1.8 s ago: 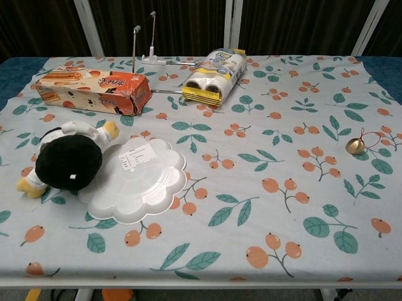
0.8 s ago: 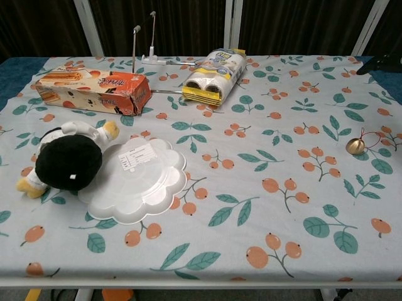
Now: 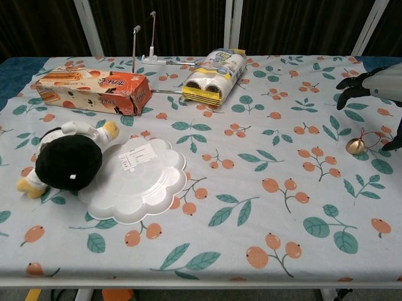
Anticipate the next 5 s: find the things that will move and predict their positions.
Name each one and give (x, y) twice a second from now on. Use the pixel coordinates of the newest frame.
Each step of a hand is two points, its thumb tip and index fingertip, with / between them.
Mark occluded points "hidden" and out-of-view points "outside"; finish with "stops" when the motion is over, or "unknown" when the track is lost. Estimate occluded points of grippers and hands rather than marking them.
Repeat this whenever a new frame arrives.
small brass bell with red loop: (356, 146) (356, 146) (356, 146) (356, 146) (356, 146) (356, 146) (357, 146) (356, 119) (350, 82) (351, 78) (364, 51)
five-fingered robot hand: (384, 149)/(339, 108) (369, 145)/(341, 122) (365, 143)/(347, 128) (362, 143)/(350, 133) (361, 142)/(354, 135) (361, 141)/(356, 136) (363, 141)/(359, 138) (365, 113)/(362, 109) (361, 75)/(358, 70) (361, 71)/(359, 66) (377, 44)/(374, 38)

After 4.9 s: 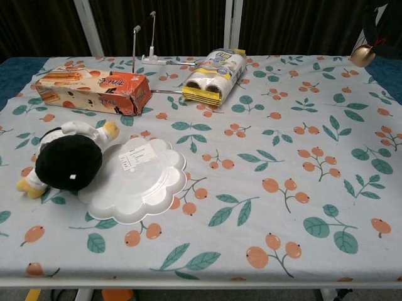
small brass bell with red loop: (362, 56) (372, 32) (352, 90) (361, 87) (351, 103) (383, 37) (380, 58) (372, 108) (360, 139) (356, 148) (357, 149)
five-fingered robot hand: (374, 49)/(371, 43) (387, 26)/(383, 19) (364, 83)/(361, 79) (373, 81)/(371, 76) (362, 96)/(359, 92) (398, 30)/(394, 24) (393, 51)/(390, 45) (383, 102)/(380, 98) (367, 134)/(364, 130) (362, 143)/(359, 139) (366, 146)/(346, 123)

